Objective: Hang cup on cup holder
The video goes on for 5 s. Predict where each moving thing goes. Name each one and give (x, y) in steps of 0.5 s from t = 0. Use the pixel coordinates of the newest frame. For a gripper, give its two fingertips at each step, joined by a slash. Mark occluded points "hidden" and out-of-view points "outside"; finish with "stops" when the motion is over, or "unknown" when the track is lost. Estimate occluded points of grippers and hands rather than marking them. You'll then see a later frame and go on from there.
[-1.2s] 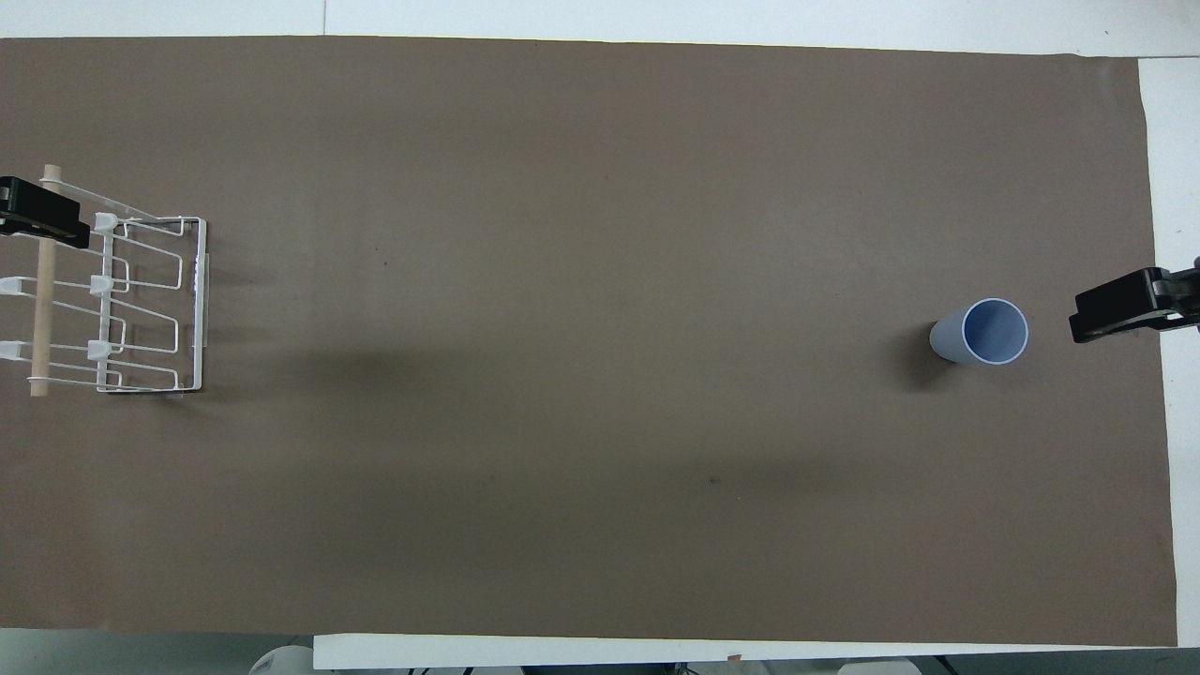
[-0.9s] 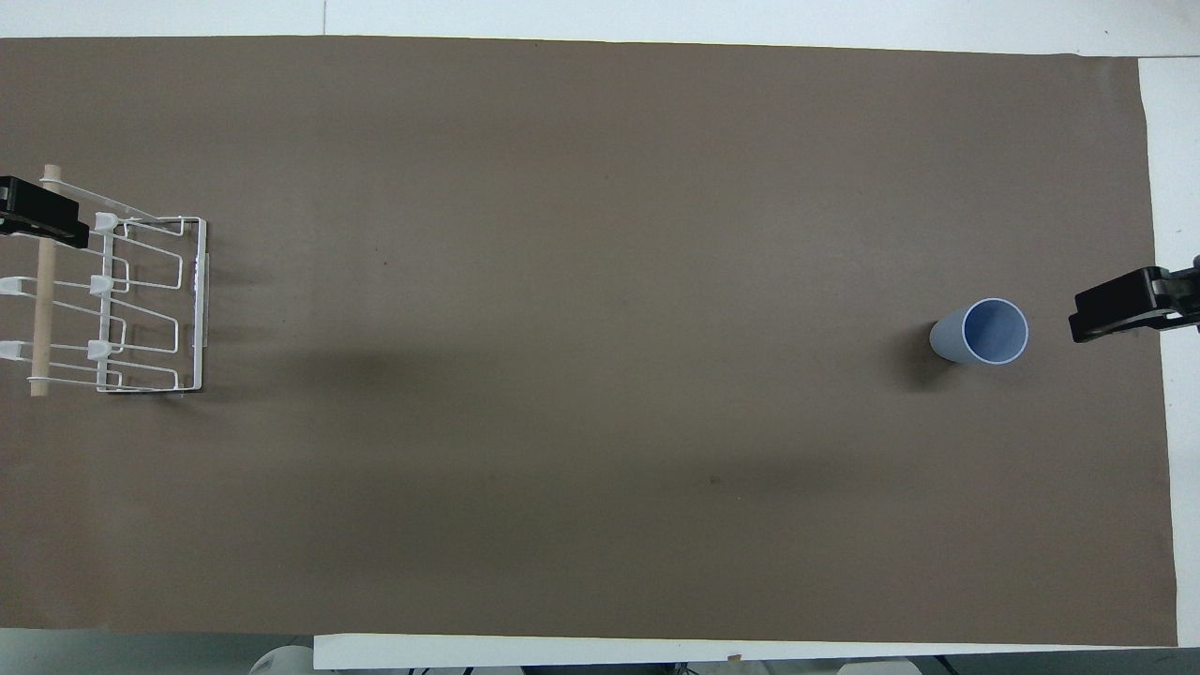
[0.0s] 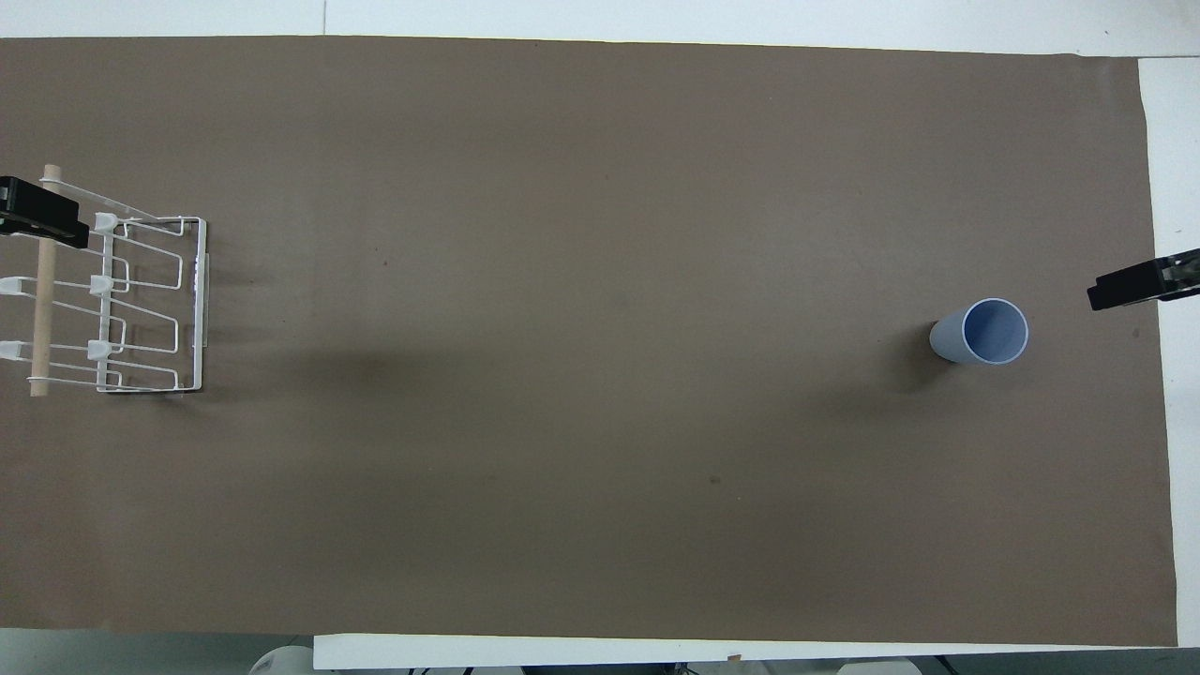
blue plastic cup: (981, 332) (981, 332) (981, 332) (978, 330) (897, 319) (727, 303) (606, 306) (563, 312) (545, 317) (546, 321) (494, 304)
robot's left gripper: (73, 235)/outside (73, 235)/outside (73, 235)/outside (73, 235)/outside (82, 238)/outside (238, 191)/(167, 254) (419, 200)/(395, 302) (478, 232)/(465, 334) (514, 277)/(503, 377) (515, 287)/(512, 363) (488, 273)/(490, 347)
robot's right gripper: outside/(1105, 298) (1095, 308)/(1027, 324) (1071, 314)/(1010, 328) (1018, 332)/(1011, 334) (934, 314)/(932, 315) (742, 309)/(740, 308) (634, 316)/(632, 315) (585, 335)/(583, 333) (575, 336)/(573, 335) (578, 342)/(575, 339) (654, 313)/(624, 288)

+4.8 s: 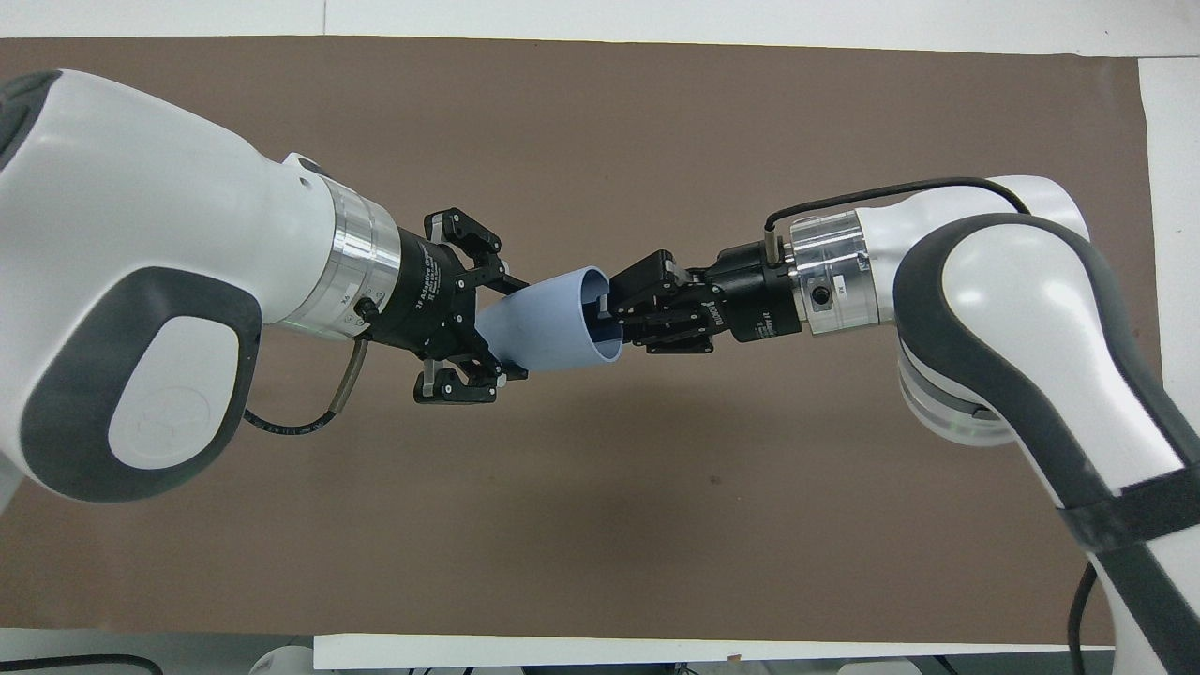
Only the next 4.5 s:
blue plastic cup: (549, 323) (410, 279) (190, 243) (6, 166) (38, 182) (78, 198) (126, 221) hidden (142, 229) (142, 229)
robot's left gripper: (515, 289)/(514, 364) (363, 251)/(366, 320) (133, 211)/(125, 281) (43, 140)/(21, 203) (52, 154)/(30, 214) (89, 170)/(69, 226) (106, 166)/(79, 236) (89, 154)/(50, 227) (73, 203)/outside (92, 234)/outside
robot's right gripper: (589, 335)/(575, 322) (842, 277)/(787, 251) (1098, 290)/(1000, 289) outside/(1137, 316) outside/(1084, 324) outside/(1089, 329) outside/(1097, 321) outside/(1099, 320) outside/(1106, 323) outside/(1107, 324)

